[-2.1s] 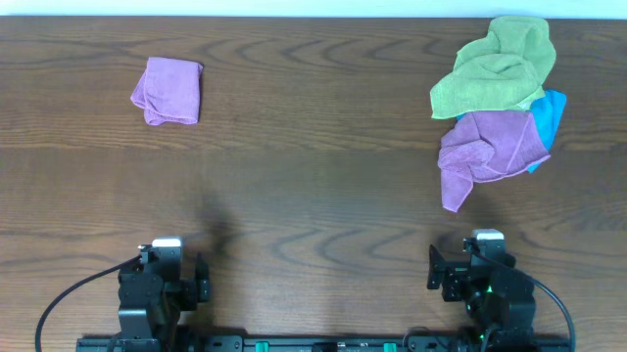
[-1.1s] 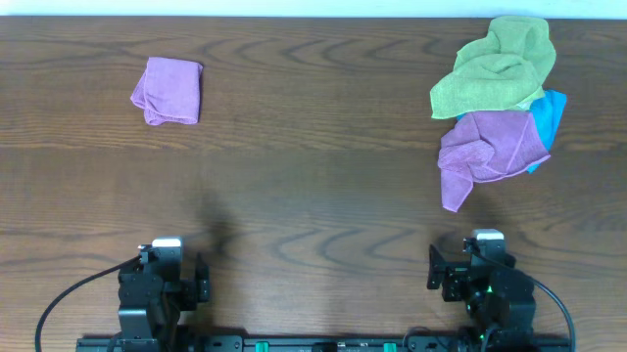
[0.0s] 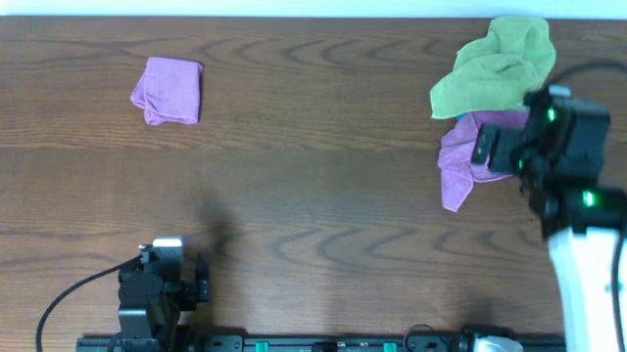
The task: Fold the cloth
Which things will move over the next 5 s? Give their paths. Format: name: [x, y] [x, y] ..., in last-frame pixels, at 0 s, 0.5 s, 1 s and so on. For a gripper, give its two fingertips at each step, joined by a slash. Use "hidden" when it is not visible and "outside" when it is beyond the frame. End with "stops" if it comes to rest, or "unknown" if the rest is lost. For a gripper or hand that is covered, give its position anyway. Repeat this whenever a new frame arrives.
light green cloth: [487, 86] [487, 86] [487, 86] [487, 86] [487, 85] [481, 87] [444, 106] [370, 139] [324, 166] [317, 183] [311, 201]
robot's right gripper: [480, 126]/[538, 134] [470, 112]/[522, 119] [490, 89]/[536, 105] [495, 80]/[531, 99] [511, 91]/[511, 91] [520, 48]/[520, 48] [436, 56]/[436, 56] [341, 125]/[341, 125] [329, 195]/[329, 195] [334, 231]/[334, 231] [332, 107]/[364, 95]

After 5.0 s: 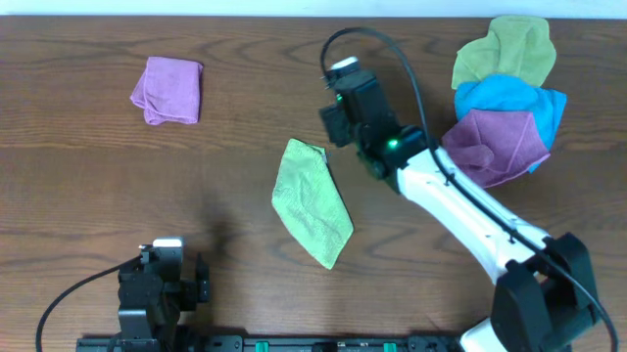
light green cloth: [311, 201] [308, 204] [308, 204] [307, 204] [321, 176] [357, 121] [369, 97] [339, 114] [317, 135] stops
robot's right gripper: [332, 107]/[364, 95] [330, 168]/[365, 161] [332, 209]/[357, 208] [329, 214]/[350, 215] [333, 173]/[333, 173] [360, 93]/[360, 93] [406, 29]/[406, 29] [300, 111]/[303, 109] [280, 145]/[304, 128] [319, 150]/[339, 140] [321, 163]/[340, 151]

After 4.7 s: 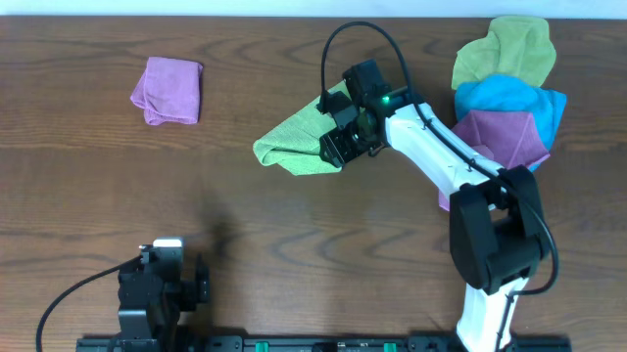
light green cloth: [317, 135] [317, 135] [305, 164] [302, 170] [300, 175] [299, 178] [299, 177] [300, 126] [303, 112] [306, 110] [310, 108]
robot's right gripper: [322, 158]/[342, 146] [322, 169]/[331, 162] [283, 220]/[285, 218] [270, 214]/[286, 194] [279, 174]/[293, 156] [281, 183]/[291, 169] [289, 174]/[289, 174] [303, 78]/[303, 78] [324, 82]/[352, 63] [315, 124]/[332, 113] [333, 126]/[345, 118]

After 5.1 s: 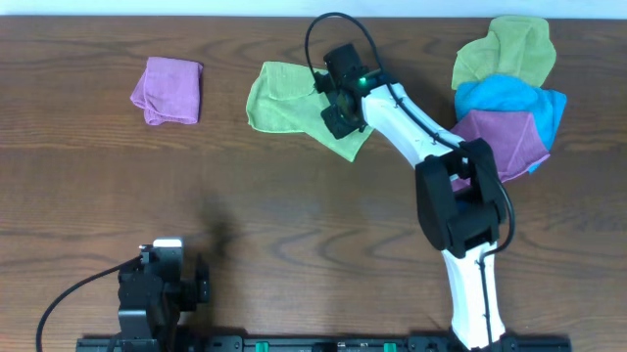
light green cloth: [311, 108] [315, 107] [332, 104] [333, 104] [333, 104] [333, 104] [333, 104] [335, 115] [315, 139] [304, 151] [299, 155]
robot's right gripper: [339, 125]/[346, 120] [364, 91]/[364, 91] [404, 68]/[434, 60] [283, 100]/[302, 86] [255, 121]/[271, 105] [256, 125]/[271, 112] [254, 125]/[261, 119] [266, 141]/[266, 141] [265, 159]/[265, 159] [262, 188]/[268, 180] [251, 186]/[267, 162]

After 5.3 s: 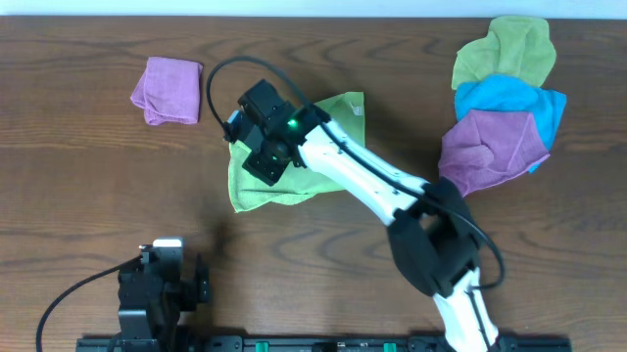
robot's left gripper: [148, 254]/[199, 257] [148, 254]/[199, 257] [148, 254]/[199, 257] [148, 254]/[199, 257] [148, 251]/[199, 255] [166, 229]/[216, 239] [185, 214]/[232, 223] [228, 186]/[264, 185] [236, 209]/[263, 179] [239, 206]/[262, 172] [250, 186]/[251, 184]
robot's right gripper: [254, 176]/[267, 155] [263, 172]/[272, 158] [262, 138]/[262, 138] [214, 92]/[235, 68] [242, 159]/[262, 132] [257, 169]/[282, 147] [293, 115]/[323, 97] [312, 108]/[338, 94] [331, 114]/[360, 106] [332, 125]/[364, 119] [333, 127]/[365, 121]

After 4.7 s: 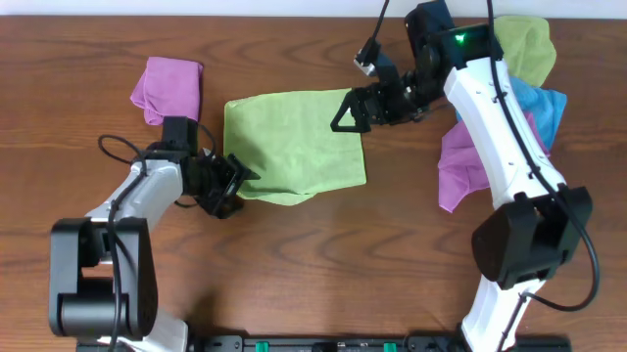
light green cloth: [293, 146] [293, 146] [293, 144] [292, 142] [287, 142] [286, 145] [288, 149] [288, 149] [289, 152] [291, 156] [292, 159]
robot's left gripper: [243, 202]/[258, 178] [250, 185]/[250, 184] [250, 177]/[250, 177] [249, 175]/[250, 175] [249, 175]/[250, 175] [241, 174]/[242, 173] stops
robot's right gripper: [333, 126]/[364, 121] [334, 127]/[367, 121] [333, 153]/[364, 152] [335, 175]/[364, 178] [326, 184]/[328, 185] [345, 146]/[353, 150] [358, 170]/[374, 177] [343, 188]/[363, 190] [336, 189]/[355, 189] [332, 196]/[338, 196] [341, 162]/[356, 169]

